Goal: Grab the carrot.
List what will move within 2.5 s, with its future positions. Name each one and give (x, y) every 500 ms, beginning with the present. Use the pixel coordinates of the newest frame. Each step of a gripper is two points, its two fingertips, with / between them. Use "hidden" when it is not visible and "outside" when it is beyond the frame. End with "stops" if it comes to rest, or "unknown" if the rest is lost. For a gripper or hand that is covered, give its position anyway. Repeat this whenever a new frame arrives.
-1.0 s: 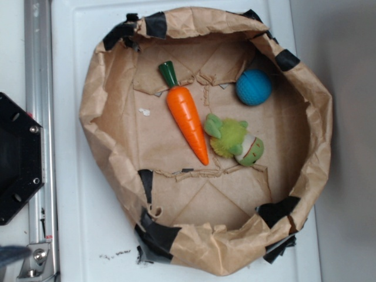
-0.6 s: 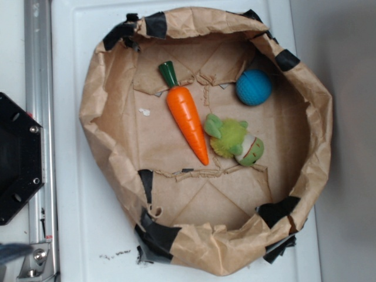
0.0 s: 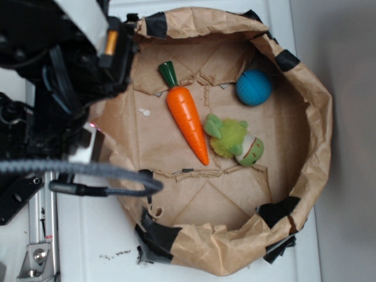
orange toy carrot: (184, 112) (184, 112) (184, 112) (185, 116) (185, 132) (183, 142)
robot's right gripper: (116, 76)/(96, 152) (116, 76)/(96, 152) (168, 73)/(148, 138) (192, 83)/(171, 134) (197, 114)/(171, 155) (205, 144)/(185, 174)

